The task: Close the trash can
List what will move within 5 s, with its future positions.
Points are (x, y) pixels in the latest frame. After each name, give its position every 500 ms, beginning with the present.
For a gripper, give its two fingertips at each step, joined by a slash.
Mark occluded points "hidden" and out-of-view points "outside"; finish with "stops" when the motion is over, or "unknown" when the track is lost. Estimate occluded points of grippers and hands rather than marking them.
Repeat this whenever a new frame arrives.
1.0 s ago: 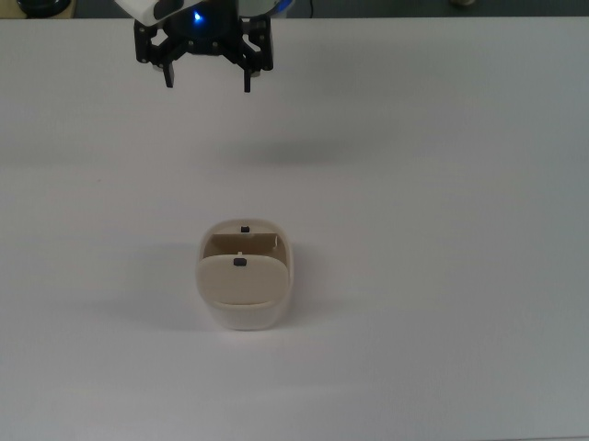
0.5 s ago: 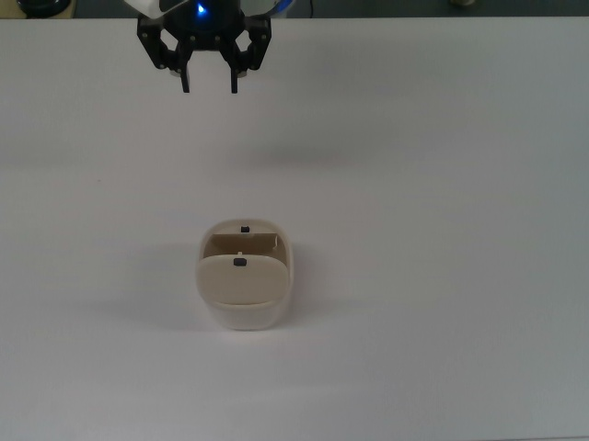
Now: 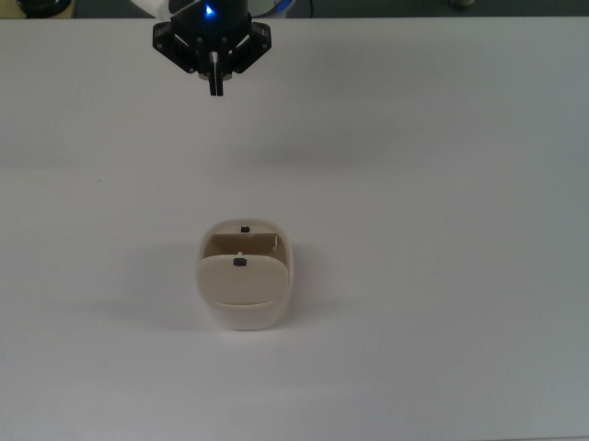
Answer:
beige trash can lid: (243, 279) (243, 279) (243, 279) (243, 276) (244, 265) stops
gripper: (214, 91)/(219, 91) (217, 166)/(218, 166) (224, 266)/(225, 266) (227, 269)/(228, 269) (230, 253)/(231, 253) (234, 259)/(235, 259) (223, 233)/(224, 233) (216, 105)/(216, 105) (204, 67)/(226, 68) (186, 65)/(244, 66) (179, 62)/(250, 63)

